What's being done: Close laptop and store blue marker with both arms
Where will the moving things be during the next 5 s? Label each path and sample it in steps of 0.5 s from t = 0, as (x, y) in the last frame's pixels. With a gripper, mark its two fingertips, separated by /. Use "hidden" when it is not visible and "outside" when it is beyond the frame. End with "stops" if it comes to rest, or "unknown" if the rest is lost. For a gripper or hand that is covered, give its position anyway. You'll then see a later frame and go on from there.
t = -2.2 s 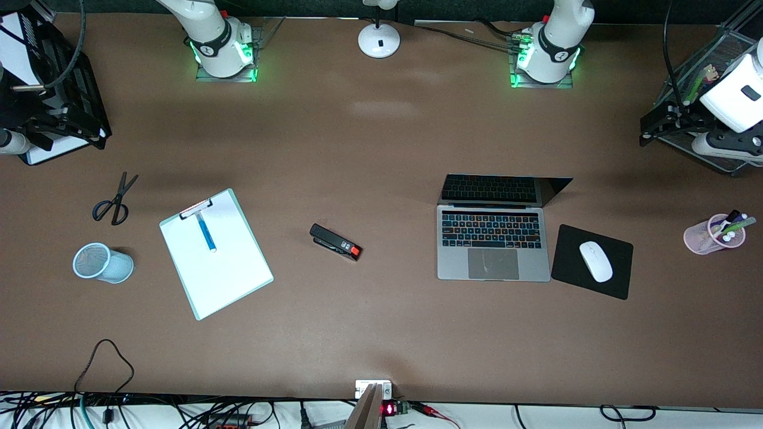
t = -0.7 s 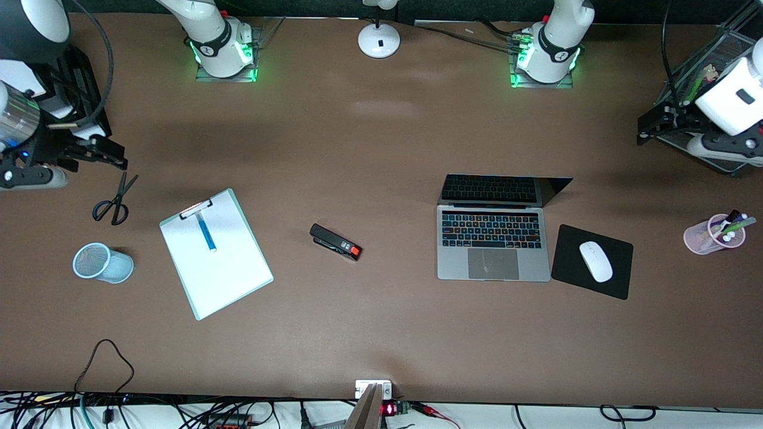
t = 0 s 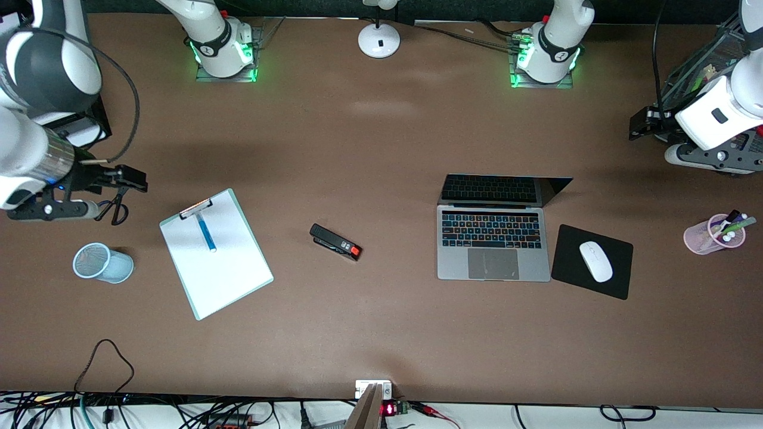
robot's left gripper: (631, 136)/(667, 141) (641, 140)/(646, 141) (639, 141)/(641, 141) (617, 141)/(618, 141) (576, 150)/(576, 150) (533, 159)/(533, 159) (513, 157)/(513, 157) (504, 167)/(505, 167) (505, 180)/(505, 180) (502, 197)/(503, 197) (502, 213)/(503, 213)
robot's right gripper: (102, 191)/(144, 189) (135, 212)/(173, 206) (156, 230)/(191, 217) (170, 243)/(200, 227) (185, 249)/(207, 236) (196, 251)/(216, 238) (200, 250)/(217, 239) (202, 251)/(217, 241) (205, 251)/(217, 243) (208, 252)/(213, 249) (197, 261)/(203, 258)

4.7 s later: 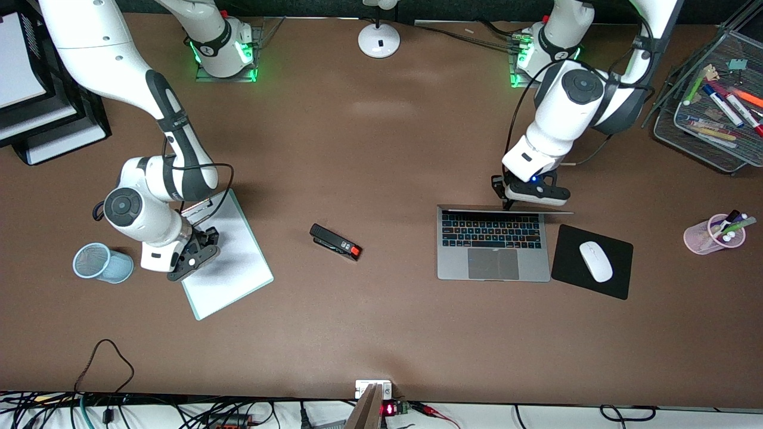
blue marker: hidden hidden (170, 246) (134, 245) (99, 245) (76, 244) (65, 249) (74, 254) (83, 258) (93, 262) (97, 263)
robot's left gripper: (504, 206)/(504, 206) (500, 217)/(500, 217) (502, 232)/(502, 232) (506, 249)/(506, 249) (499, 258)/(500, 258) (502, 263)/(503, 263) (504, 265)/(504, 265) (516, 252)/(516, 252) (528, 225)/(528, 226) (530, 194)/(546, 196) (523, 161)/(565, 167)
robot's right gripper: (205, 257)/(210, 253) (189, 263)/(195, 260) (176, 259)/(182, 255) (145, 251)/(151, 246) (107, 249)/(111, 242) (89, 249)/(93, 242) (79, 255)/(83, 248) (83, 260)/(88, 254) (93, 263)/(98, 257) (95, 262)/(99, 255) (76, 274)/(98, 243)

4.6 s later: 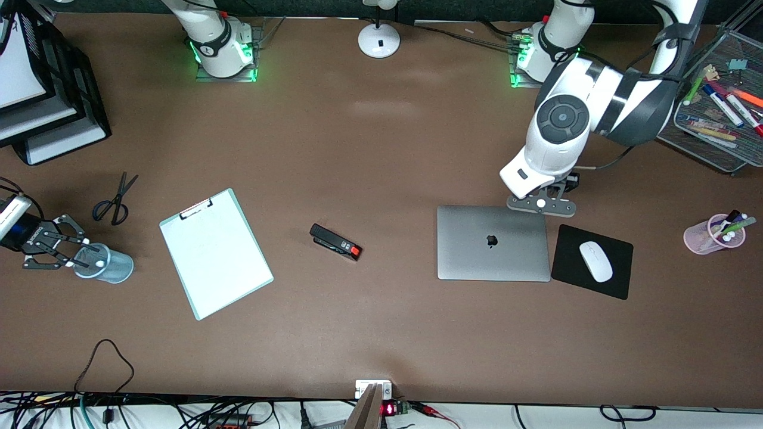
robot's left gripper: (525, 189)/(548, 191) (537, 155)/(581, 162) (581, 159)/(629, 170) (609, 148)/(659, 155) (631, 143)/(682, 147) (636, 144)/(685, 147) (634, 147)/(681, 151) stops
robot's right gripper: (91, 265)/(100, 253) (73, 274)/(97, 241) (72, 271)/(95, 236) (71, 263)/(99, 228) (80, 243)/(112, 212) (79, 213)/(117, 185) (66, 167)/(110, 152) (56, 142)/(103, 137) (68, 144)/(114, 143) stops

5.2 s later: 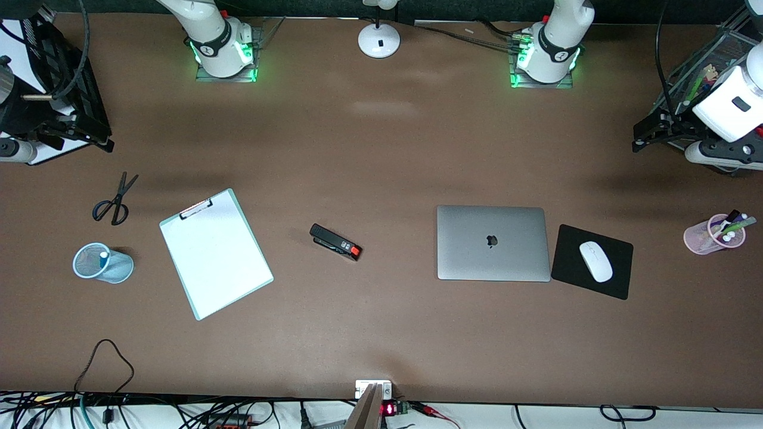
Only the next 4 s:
robot's right gripper: (64, 147)/(109, 149) (62, 148)/(108, 153) (79, 150)/(125, 152) (81, 154)/(128, 152) (81, 154)/(128, 151) (77, 151)/(125, 147) (67, 153)/(115, 150) (51, 152)/(99, 151) (54, 152)/(103, 151)

